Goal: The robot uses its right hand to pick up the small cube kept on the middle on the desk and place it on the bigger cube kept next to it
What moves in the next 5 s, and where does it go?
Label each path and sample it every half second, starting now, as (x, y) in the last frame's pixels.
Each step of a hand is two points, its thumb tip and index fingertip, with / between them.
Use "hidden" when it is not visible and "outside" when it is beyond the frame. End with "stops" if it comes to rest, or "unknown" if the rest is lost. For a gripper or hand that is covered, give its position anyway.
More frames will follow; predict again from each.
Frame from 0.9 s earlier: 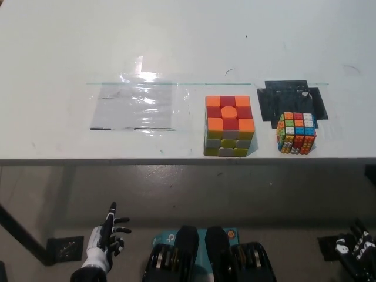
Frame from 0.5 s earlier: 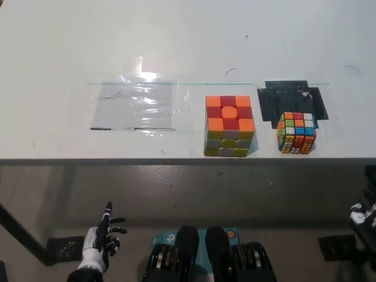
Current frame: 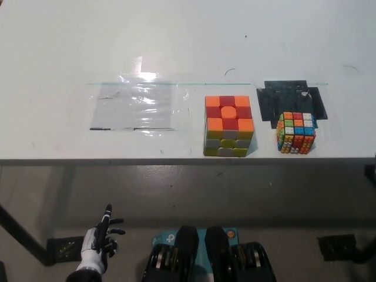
small multicolored puzzle cube: (297, 133) (297, 133) (297, 133) (297, 133) (297, 133) (299, 132) (295, 132) (296, 125) (306, 120) (305, 119) (291, 105)
left robot hand: (109, 205)/(123, 220) (107, 205)/(121, 221) (106, 204)/(121, 221) (95, 201)/(119, 221) (92, 197)/(118, 218) (88, 193)/(115, 214) (87, 184)/(114, 205) (86, 176)/(114, 197) (89, 174)/(115, 196) (93, 171)/(118, 192) (93, 172)/(118, 194)
right robot hand: outside (324, 117)/(348, 72) (301, 137)/(311, 87) (285, 142)/(287, 92) (282, 144)/(281, 101) (281, 142)/(280, 108) (276, 138)/(278, 106) (272, 131)/(273, 101) (284, 126)/(288, 105) (284, 127)/(290, 105) (269, 111)/(274, 92)

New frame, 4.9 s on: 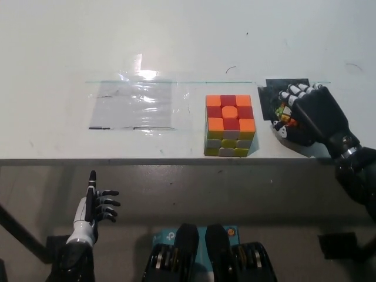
small multicolored puzzle cube: (294, 112) (280, 78) (252, 76) (237, 82) (239, 95) (232, 102) (225, 105) (235, 100) stops
left robot hand: (93, 171)/(119, 193) (91, 175)/(116, 197) (90, 176)/(116, 198) (90, 177)/(116, 199) (90, 175)/(116, 197) (89, 173)/(115, 194) (88, 172)/(114, 194) (88, 172)/(114, 194) (88, 173)/(114, 195) (88, 178)/(113, 200) (88, 185)/(113, 207)
right robot hand: (273, 120)/(279, 99) (254, 75)/(254, 65) (228, 74)/(226, 62) (213, 81)/(212, 70) (215, 94)/(216, 86) (207, 99)/(206, 89) (200, 102)/(201, 95) (206, 119)/(197, 69) (204, 127)/(194, 72) (198, 134)/(187, 67) (206, 161)/(204, 79)

